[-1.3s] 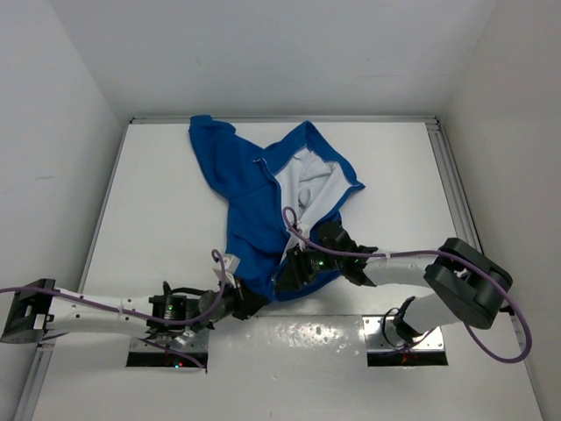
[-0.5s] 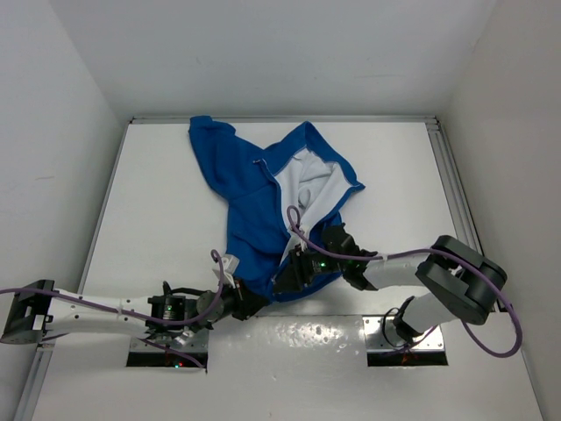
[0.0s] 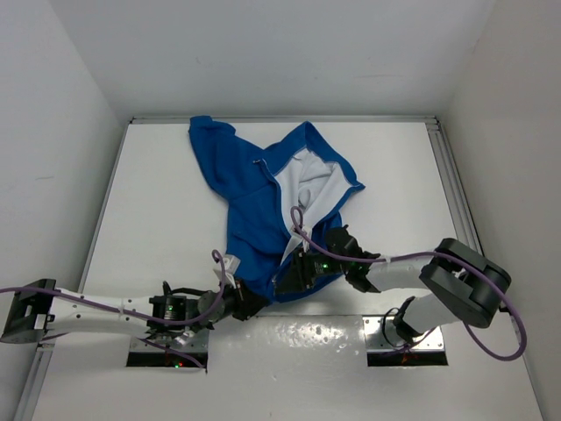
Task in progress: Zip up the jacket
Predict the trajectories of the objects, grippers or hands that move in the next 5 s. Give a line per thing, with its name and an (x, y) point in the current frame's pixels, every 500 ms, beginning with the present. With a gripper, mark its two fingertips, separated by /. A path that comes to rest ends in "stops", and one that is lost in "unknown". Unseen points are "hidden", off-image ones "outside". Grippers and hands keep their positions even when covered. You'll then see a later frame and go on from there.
robot's left gripper: (267, 298)/(268, 299) (268, 298)/(269, 299) (268, 299)/(270, 299) (262, 297)/(275, 302) (265, 290)/(281, 297) (277, 288)/(279, 289) (273, 285)/(274, 286) (262, 283)/(263, 283) (219, 254)/(220, 254) (213, 253)/(215, 253) (192, 228)/(219, 223)
robot's right gripper: (275, 289)/(277, 287) (276, 291)/(278, 289) (276, 292)/(276, 292) (277, 288)/(277, 288) (277, 287)/(277, 287) (277, 286)/(277, 286) (270, 259)/(270, 259) (296, 165)/(296, 165) (343, 101)/(343, 101) (348, 110)/(348, 110) (377, 66)/(389, 90)

